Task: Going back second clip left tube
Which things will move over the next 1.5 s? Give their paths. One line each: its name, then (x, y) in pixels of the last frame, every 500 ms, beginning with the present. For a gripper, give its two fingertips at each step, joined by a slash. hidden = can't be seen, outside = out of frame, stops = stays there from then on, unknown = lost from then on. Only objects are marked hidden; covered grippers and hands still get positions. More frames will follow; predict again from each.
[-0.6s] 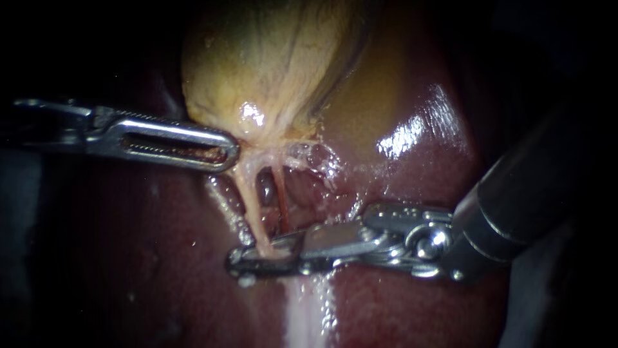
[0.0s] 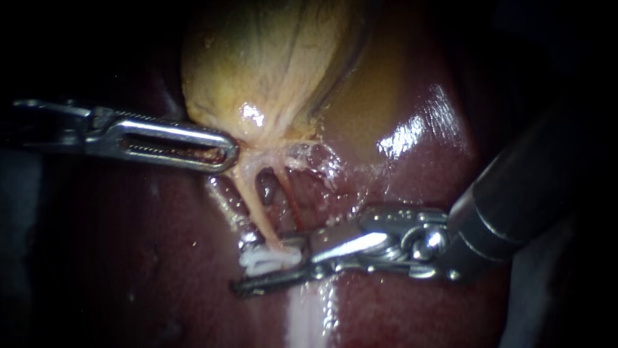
right gripper: (242, 241)/(234, 288) (255, 231)/(245, 276) (306, 211)/(299, 267) (365, 174)/(364, 235)

